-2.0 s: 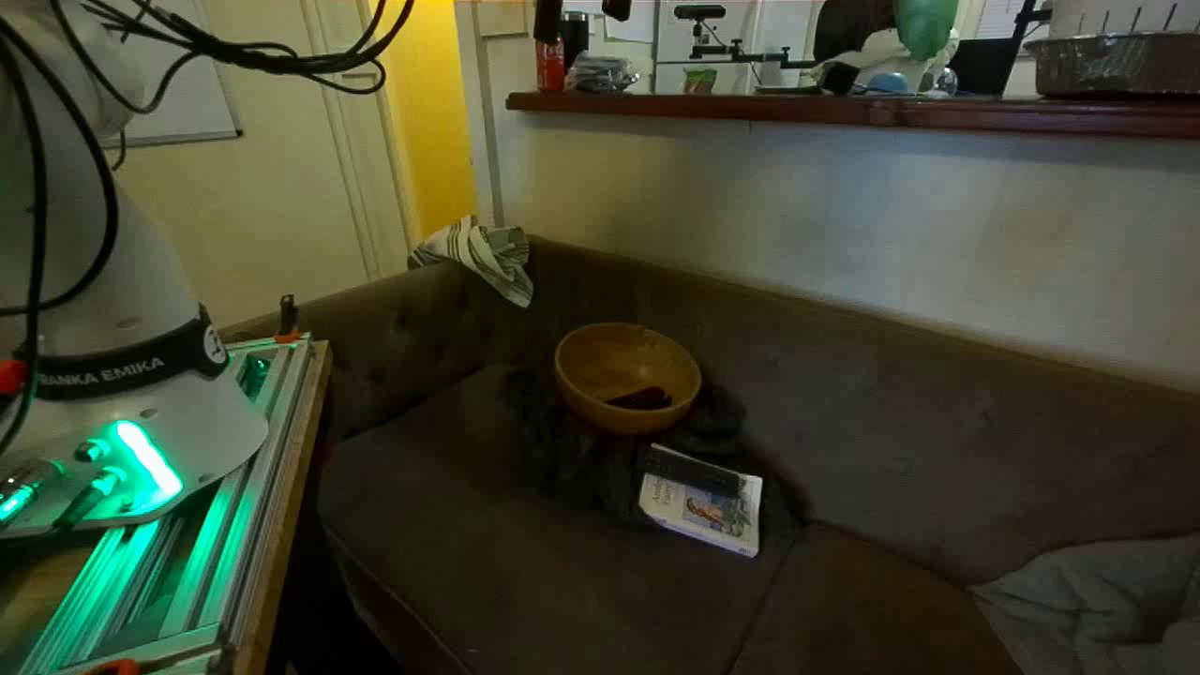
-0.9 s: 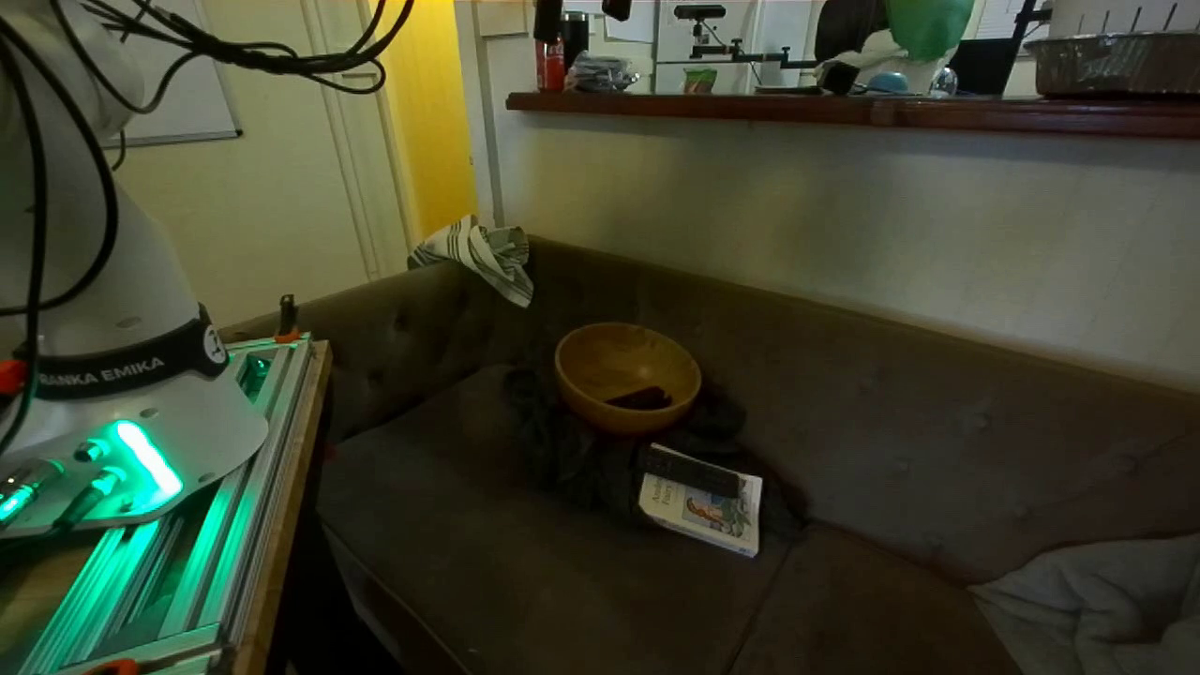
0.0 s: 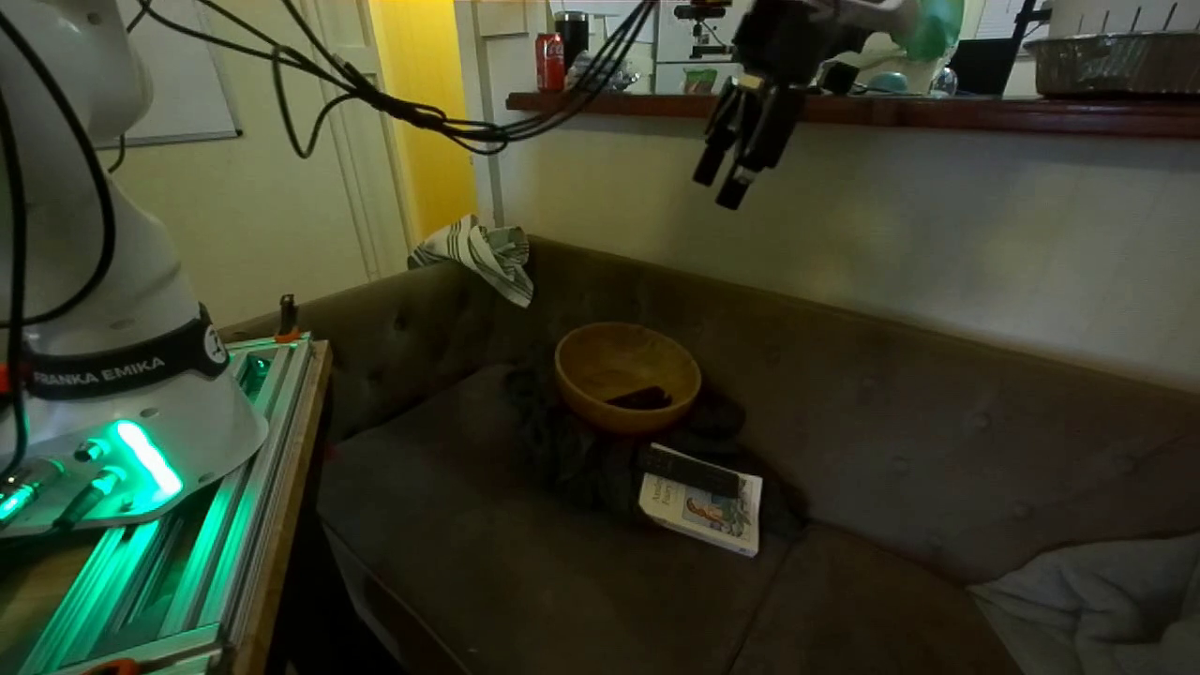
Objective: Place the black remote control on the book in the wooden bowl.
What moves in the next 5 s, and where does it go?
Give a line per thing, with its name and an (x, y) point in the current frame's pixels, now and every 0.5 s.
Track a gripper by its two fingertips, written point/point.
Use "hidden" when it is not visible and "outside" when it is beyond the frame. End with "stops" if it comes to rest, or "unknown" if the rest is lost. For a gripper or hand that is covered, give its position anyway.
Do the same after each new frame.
gripper: (727, 206)/(705, 187) (738, 236)/(732, 219) (726, 271)/(740, 249) (703, 369)/(724, 349) (688, 405)/(709, 391) (705, 415)/(728, 398) (686, 469)/(711, 451) (691, 494)/(714, 475) (698, 494)/(716, 470) (701, 508)/(709, 476) (705, 502)/(708, 484)

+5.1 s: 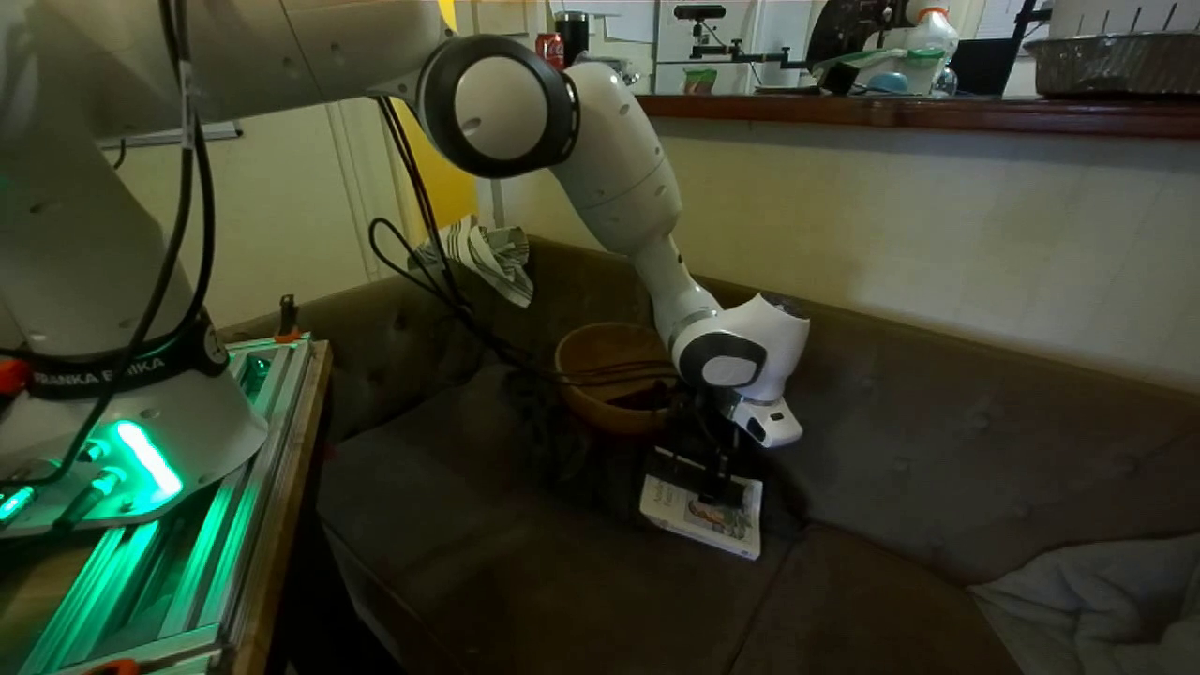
black remote control: (696, 480) (702, 456) (707, 404) (667, 352) (637, 350) (633, 377) (631, 378) (625, 383) stops
gripper: (706, 502)/(708, 483) (713, 481)/(720, 464) (724, 428)/(734, 413) (682, 370)/(689, 354) (646, 369)/(650, 353) (653, 396)/(654, 383) (648, 394)/(646, 382) (644, 397)/(639, 387) (650, 398)/(645, 388) (643, 388)/(635, 379) (642, 383)/(627, 371)

